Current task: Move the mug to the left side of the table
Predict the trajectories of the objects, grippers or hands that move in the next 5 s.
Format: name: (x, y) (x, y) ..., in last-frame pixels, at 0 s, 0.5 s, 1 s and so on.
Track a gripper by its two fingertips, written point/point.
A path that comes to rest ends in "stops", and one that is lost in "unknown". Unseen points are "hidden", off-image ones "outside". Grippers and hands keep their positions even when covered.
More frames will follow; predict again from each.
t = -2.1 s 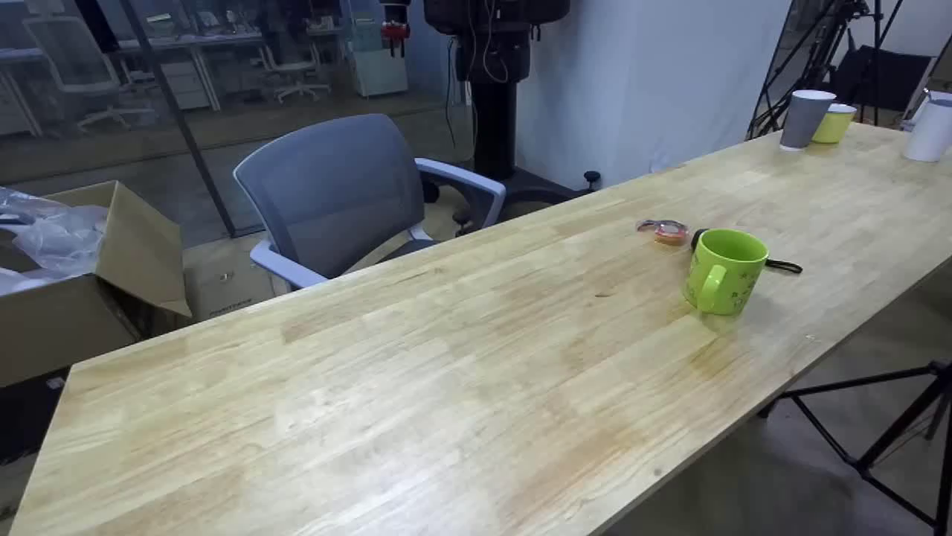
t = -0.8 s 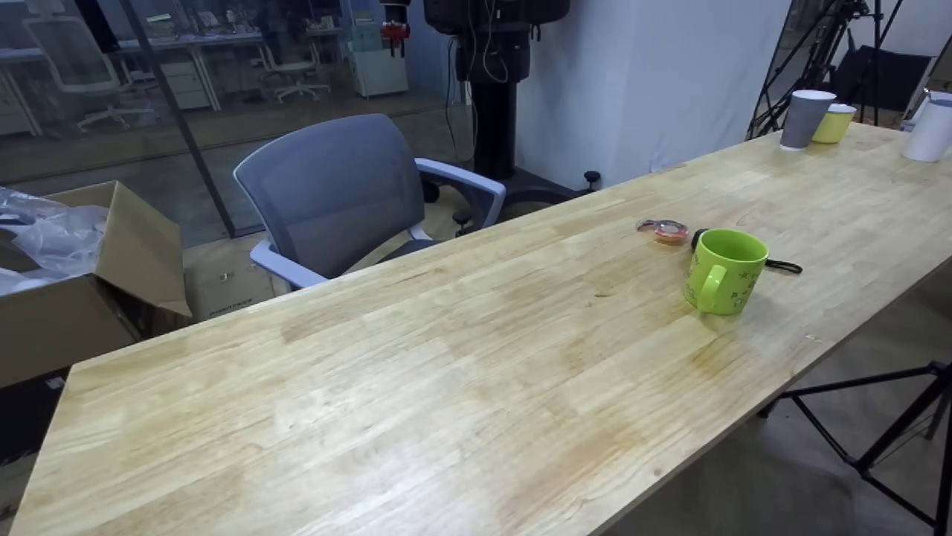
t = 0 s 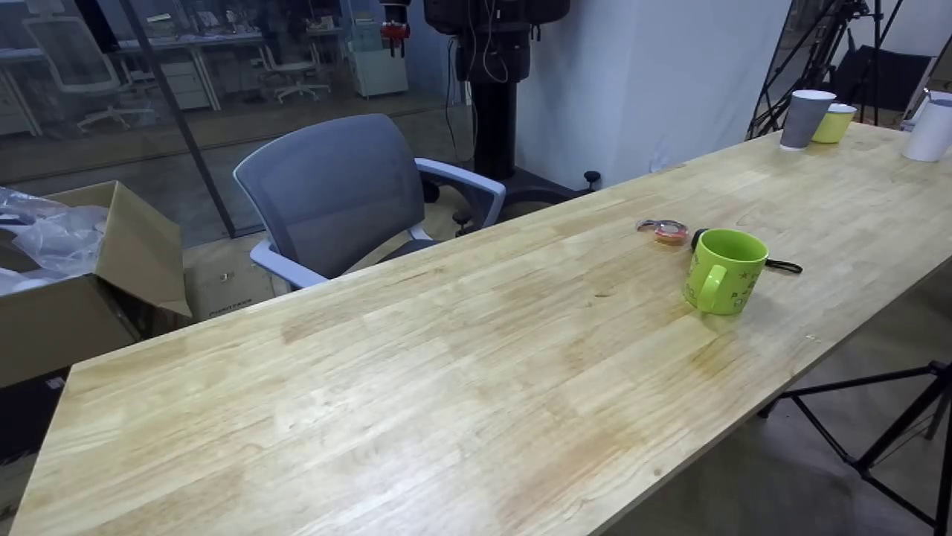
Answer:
black robot gripper: outside outside outside outside (915, 109)/(951, 101) (870, 127)/(915, 117) (815, 153)/(866, 141) (779, 176)/(828, 163) (742, 198)/(790, 185) (729, 222)/(778, 208) (736, 237)/(787, 222)

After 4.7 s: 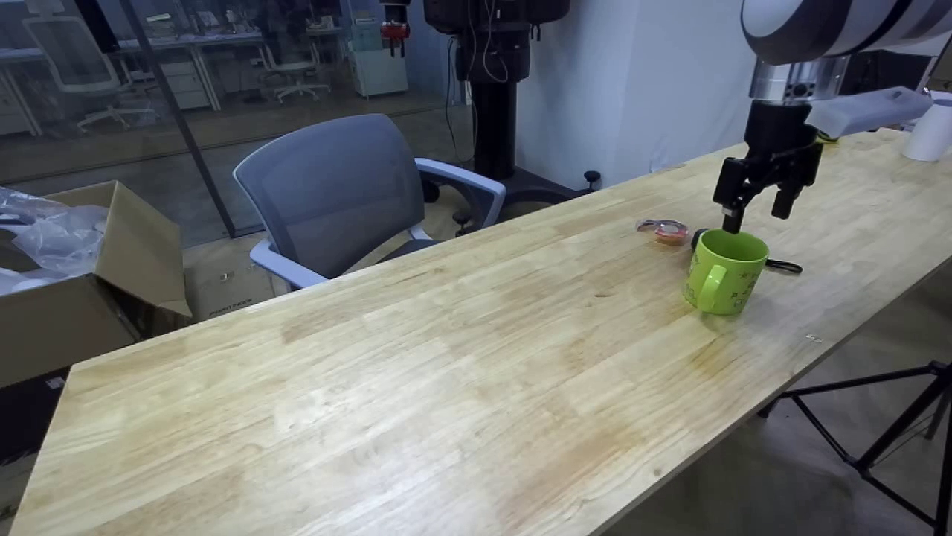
green mug: (726, 272) (726, 272) (726, 272) (742, 269) (758, 266) (761, 259) (714, 236) (667, 213) (623, 206) (601, 244) (605, 276)
black robot gripper: (730, 231)/(779, 216) (739, 240)/(791, 225) (753, 246)/(806, 231) (766, 245)/(804, 235) (780, 245)/(801, 238) (782, 239)/(789, 236) (734, 215)/(741, 212) (687, 191)/(693, 188) (642, 182)/(648, 179) (618, 218)/(624, 215) (620, 250)/(625, 246)

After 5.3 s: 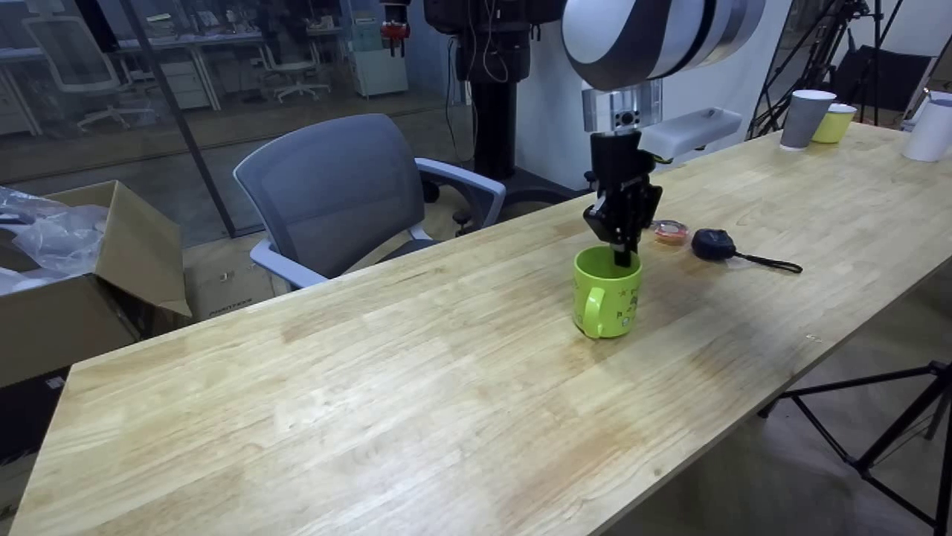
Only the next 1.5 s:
black robot gripper: (622, 266)/(626, 262) (622, 244)/(640, 233) (622, 221)/(654, 204) (622, 203)/(665, 180)

